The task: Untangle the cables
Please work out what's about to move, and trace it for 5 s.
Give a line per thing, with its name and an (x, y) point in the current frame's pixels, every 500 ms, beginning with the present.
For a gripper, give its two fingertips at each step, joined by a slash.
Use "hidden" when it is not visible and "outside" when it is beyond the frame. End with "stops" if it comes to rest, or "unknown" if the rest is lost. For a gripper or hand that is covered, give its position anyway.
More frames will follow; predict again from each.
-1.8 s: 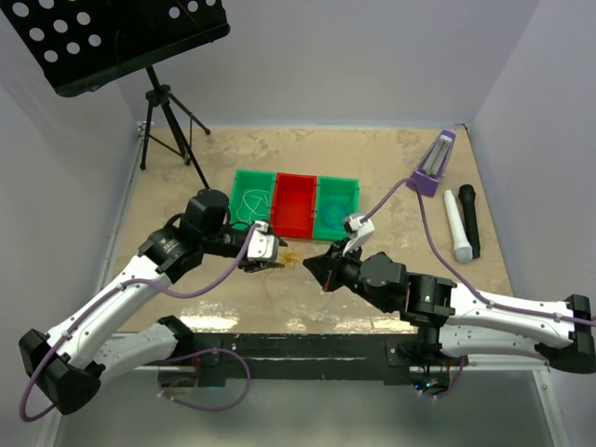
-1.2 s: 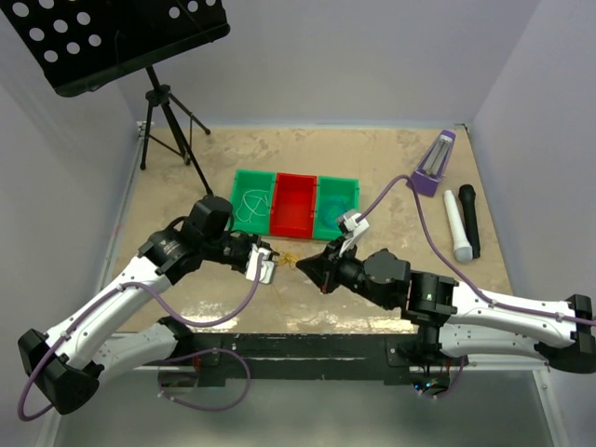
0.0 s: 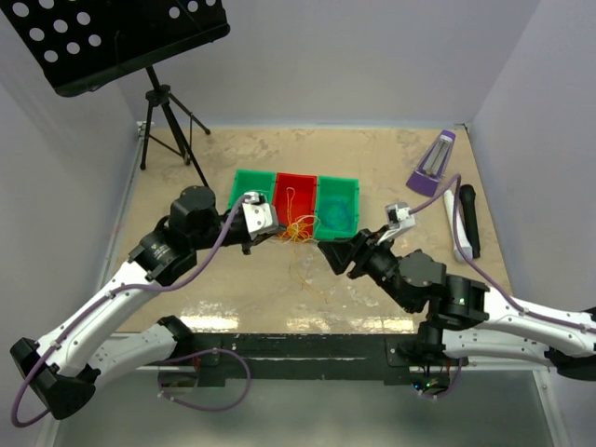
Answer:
orange cable: (296, 228) (300, 226) (303, 227) (310, 228) (312, 226) (310, 224) (305, 232) (300, 238) (297, 241) stops
yellow cable: (300, 241) (304, 240) (308, 239) (319, 238) (324, 240) (321, 243) (312, 245) (302, 248) (295, 251) (294, 252) (284, 254)
white cable: (304, 232) (306, 230) (312, 229) (322, 232) (328, 237) (330, 237) (325, 235) (316, 235) (308, 236) stops
robot's left gripper: (286, 228)/(286, 228) (289, 228)/(289, 228) (291, 227)/(291, 227) (290, 226)/(290, 226) (276, 197)/(276, 197) (206, 120)/(206, 120) (232, 147)/(245, 165) (288, 217)/(290, 241) (295, 235)/(295, 243) (295, 238)/(295, 241) (292, 238)/(292, 238)
robot's right gripper: (318, 242)/(332, 239) (302, 248)/(315, 244) (306, 237)/(306, 237) (326, 241)/(326, 241) (333, 250)/(333, 250) (347, 259)/(347, 259) (336, 256)/(336, 256) (316, 251)/(316, 251) (309, 252)/(309, 252) (306, 252)/(306, 252) (306, 255)/(319, 248)

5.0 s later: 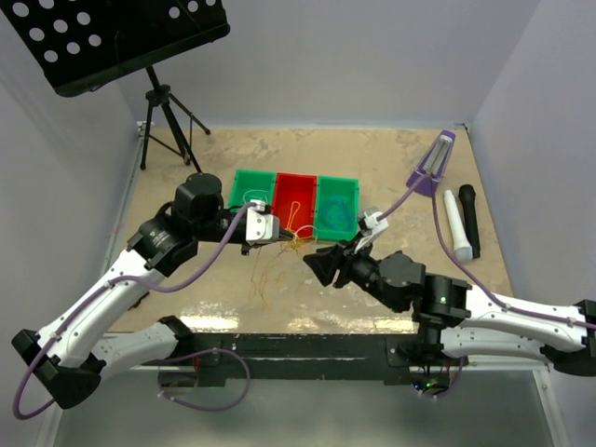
orange cable: (293, 240) (292, 245) (292, 246) (291, 247) (288, 250) (288, 242) (280, 225) (152, 142) (79, 107) (149, 157) (186, 214)
yellow cable: (284, 254) (281, 259) (281, 259) (281, 260) (280, 261) (292, 266) (297, 273) (240, 244) (194, 235) (214, 237) (224, 234)
white cable: (304, 237) (304, 244) (304, 244) (304, 245) (299, 251) (303, 257) (304, 262) (248, 239) (193, 225) (216, 229) (220, 226)
robot's left gripper: (292, 237)/(292, 237) (290, 243)/(290, 243) (290, 244)/(290, 244) (290, 245)/(290, 245) (289, 244)/(289, 244) (281, 221)/(281, 221) (242, 142)/(242, 142) (96, 41)/(96, 41) (21, 37)/(21, 37) (62, 47)/(62, 47) outside
robot's right gripper: (304, 256)/(316, 249) (308, 252)/(316, 247) (300, 252)/(308, 245) (296, 250)/(300, 247) (298, 252)/(298, 252) (306, 262)/(306, 262) (307, 268)/(307, 268) (312, 276)/(312, 276) (321, 283)/(321, 283) (362, 268)/(362, 268) (396, 234)/(396, 234)

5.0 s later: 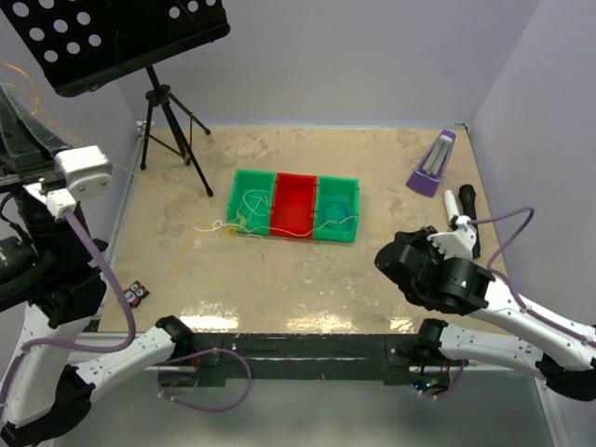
orange cable: (189, 218) (246, 227) (313, 239) (312, 218) (309, 198) (294, 194) (282, 193) (282, 207) (278, 215) (275, 217) (270, 216)
yellow cable: (224, 234) (263, 234) (303, 260) (300, 258) (296, 258) (290, 266) (270, 267) (261, 263) (261, 265) (260, 265) (252, 271)
white cable: (220, 225) (248, 229) (314, 261) (315, 260) (316, 259) (317, 264) (304, 254) (291, 249) (290, 245) (289, 248) (284, 255)
robot's left gripper: outside (63, 112)/(63, 112) (234, 215)/(240, 228) (265, 201)/(284, 238) (301, 226)/(310, 263) (312, 240)/(312, 240) (299, 204)/(299, 204) (296, 194)/(296, 194) (297, 191)/(297, 191) (297, 191)/(297, 191) (299, 196)/(299, 196)
robot's right gripper: (399, 233)/(399, 233) (419, 216)/(419, 216) (385, 185)/(385, 185) (350, 170)/(350, 170) (352, 156)/(352, 156) (333, 160)/(333, 160) (299, 223)/(314, 208) (293, 243)/(308, 228) (280, 226)/(296, 218) (295, 222)/(310, 214) (274, 220)/(277, 219)

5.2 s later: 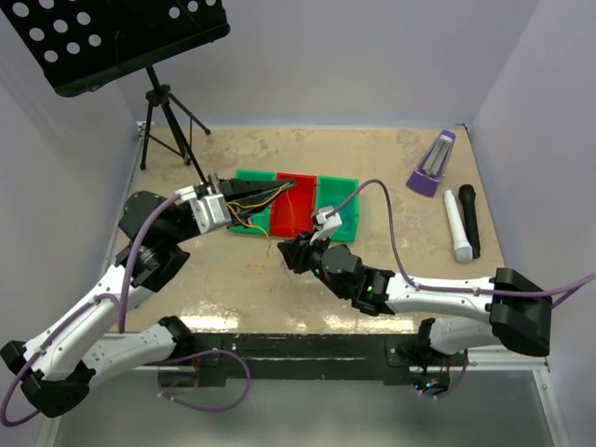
orange cable: (267, 210) (284, 201) (306, 194) (316, 188) (307, 179) (304, 191) (302, 199) (302, 200) (300, 198) (296, 198) (291, 199)
yellow cable: (248, 275) (262, 281) (267, 283) stops
white cable: (287, 273) (297, 281) (301, 282) stops
robot's left gripper: (295, 181)/(295, 181) (282, 121)/(282, 121) (309, 132)/(309, 132) (305, 154)/(305, 154) (318, 124)/(318, 124) (310, 157)/(310, 157) (304, 170)/(304, 170) (305, 173)/(305, 173) (301, 169)/(310, 188) (261, 138)/(284, 164) (240, 130)/(267, 158)
robot's right gripper: (279, 243)/(284, 241) (293, 263)/(299, 262) (318, 259)/(322, 258) (331, 241)/(336, 241) (326, 231)/(335, 231) (324, 210)/(341, 209) (318, 174)/(343, 174) (308, 180)/(322, 177) (309, 179)/(309, 179) (307, 175)/(307, 175) (295, 185)/(295, 185)

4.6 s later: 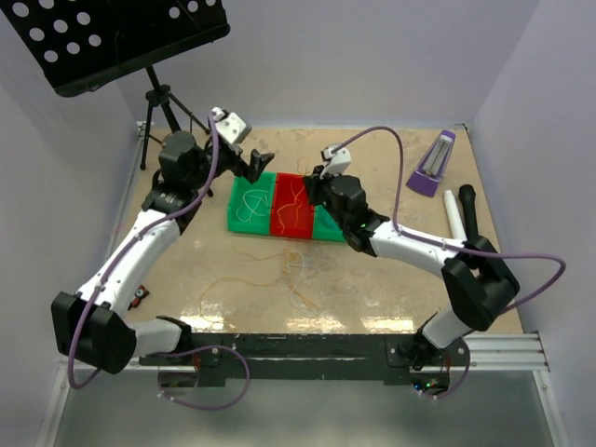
yellow cable: (267, 283) (267, 283) (267, 283) (267, 283) (267, 283) (267, 283) (267, 283) (267, 283) (268, 282) (271, 279) (275, 274)
robot's left gripper: (247, 129)/(273, 155) (240, 133)/(267, 162) (241, 142)/(267, 171) (234, 139)/(262, 168) (232, 141)/(260, 170) (233, 143)/(261, 172) (256, 172)/(271, 210) (279, 252)/(278, 269) (277, 248)/(276, 265) (281, 242)/(282, 252) (288, 244)/(289, 250)
robot's right gripper: (304, 178)/(304, 178) (302, 179)/(302, 179) (311, 174)/(311, 174) (285, 187)/(285, 187) (290, 204)/(290, 204) (281, 181)/(295, 181) (304, 201)/(319, 201) (306, 249)/(316, 248) (294, 256)/(299, 255) (293, 241)/(293, 241) (292, 255)/(292, 255)

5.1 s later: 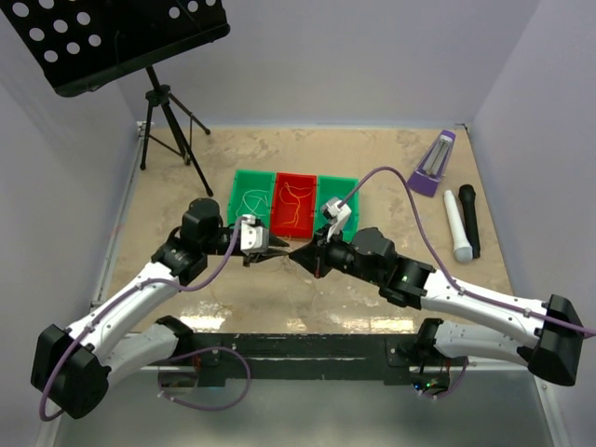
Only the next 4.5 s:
yellow cable: (277, 273) (281, 265) (284, 258) (284, 264) (303, 245) (356, 255) (344, 254) (320, 262) (297, 270) (277, 277)
white cable: (297, 272) (294, 264) (292, 256) (305, 252) (338, 230) (399, 204) (356, 223) (337, 230) (317, 238) (299, 243)
robot's left gripper: (288, 246)/(288, 253) (287, 251)/(287, 251) (284, 243)/(284, 262) (283, 249)/(283, 249) (264, 250)/(264, 250) (249, 261)/(249, 261) (254, 229)/(259, 266) (284, 212)/(290, 248) (289, 222)/(286, 253) (286, 231)/(286, 231)
robot's right gripper: (291, 254)/(291, 254) (288, 249)/(288, 249) (296, 236)/(296, 236) (296, 236)/(296, 236) (354, 190)/(354, 190) (432, 158)/(432, 158) (358, 184)/(358, 184) (318, 196)/(318, 196) (304, 203)/(304, 203) (305, 210)/(305, 210)

